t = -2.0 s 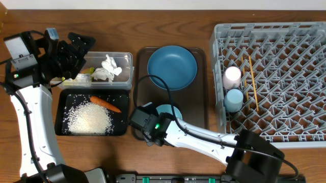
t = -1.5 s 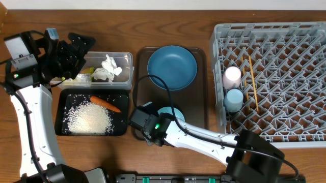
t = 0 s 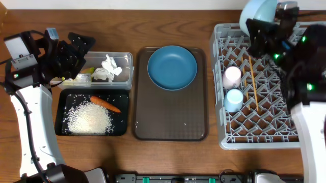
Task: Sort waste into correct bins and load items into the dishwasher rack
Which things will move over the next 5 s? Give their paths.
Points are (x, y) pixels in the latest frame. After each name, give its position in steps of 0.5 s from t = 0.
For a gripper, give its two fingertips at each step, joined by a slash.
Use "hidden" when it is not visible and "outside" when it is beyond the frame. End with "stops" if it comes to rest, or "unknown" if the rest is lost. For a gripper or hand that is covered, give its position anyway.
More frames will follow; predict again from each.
light blue bowl: (258, 14) (232, 20) (219, 31) (221, 38) (223, 40) (223, 39) (227, 36) (233, 34) (237, 37) (241, 42) (243, 47)
right gripper: (248, 22)/(252, 24) (231, 25)/(234, 28) (222, 37)/(223, 39) (224, 43)/(226, 45) (226, 45)/(227, 48) (226, 45)/(227, 47) (229, 40)/(230, 42) (235, 32)/(236, 34) (239, 33)/(240, 35) (247, 36)/(247, 39) (253, 38)/(254, 42)

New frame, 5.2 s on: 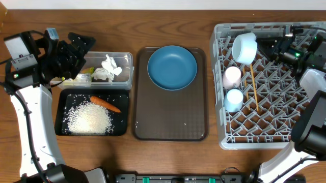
light blue bowl: (244, 48) (248, 55) (248, 59) (248, 59) hidden hidden hidden (248, 59) stops
right gripper: (256, 39)/(257, 43) (269, 41)/(269, 49) (270, 41)/(271, 49) (237, 34)/(240, 39) (218, 42)/(222, 48) (208, 49)/(211, 57) (235, 52)/(235, 64) (256, 54)/(253, 70) (255, 53)/(252, 70) (253, 53)/(250, 69) (255, 52)/(252, 68)

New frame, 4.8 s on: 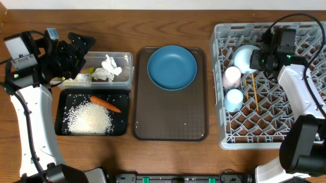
dark blue plate: (172, 68) (172, 68) (172, 68) (172, 68) (172, 68) (172, 68) (173, 68) (173, 69) (178, 72) (176, 72) (191, 55)
right gripper: (254, 53)/(252, 68) (256, 51)/(253, 67) (218, 61)/(225, 75) (173, 80)/(183, 92) (154, 87)/(164, 99) (157, 84)/(158, 97) (161, 83)/(156, 94) (162, 85)/(159, 91) (162, 86)/(159, 90) (160, 85)/(158, 88) (175, 66)/(174, 69)

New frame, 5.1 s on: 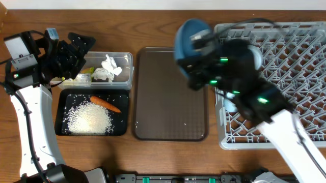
dark blue plate: (195, 50) (274, 60) (310, 77) (301, 65) (294, 57) (290, 51) (293, 55) (298, 60) (303, 66) (301, 68) (301, 70)
right gripper: (179, 62)/(178, 65) (256, 58)/(254, 61) (305, 62)/(303, 64) (295, 60)/(292, 62) (289, 56)/(286, 58) (287, 53)/(284, 55) (292, 58)/(289, 60) (298, 66)/(295, 68) (305, 74)/(302, 75) (308, 77)/(304, 78) (308, 90)/(298, 90)

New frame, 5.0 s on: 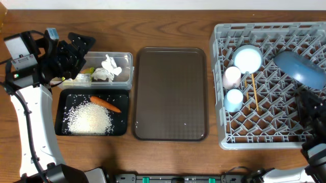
dark blue plate: (301, 70) (301, 70) (301, 70) (301, 70) (301, 70) (301, 70) (301, 70) (301, 70) (301, 70) (298, 75) (296, 81)
right gripper: (308, 90)/(298, 90) (300, 67)/(290, 70) (292, 45)/(282, 50) (258, 28)/(260, 38) (288, 42)/(284, 53) (297, 53)/(291, 66) (301, 64)/(294, 78) (304, 63)/(297, 78) (307, 54)/(301, 69) (302, 54)/(295, 70) (296, 54)/(289, 71)

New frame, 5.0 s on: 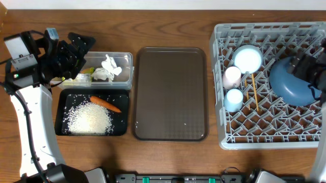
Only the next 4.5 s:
right gripper: (296, 54)/(289, 71) (292, 61)/(285, 77) (291, 64)/(284, 80) (293, 71)/(277, 84) (296, 81)/(266, 91) (296, 91)/(257, 97) (286, 94)/(251, 98) (276, 95)/(245, 97) (268, 102)/(239, 102) (268, 104)/(237, 105)

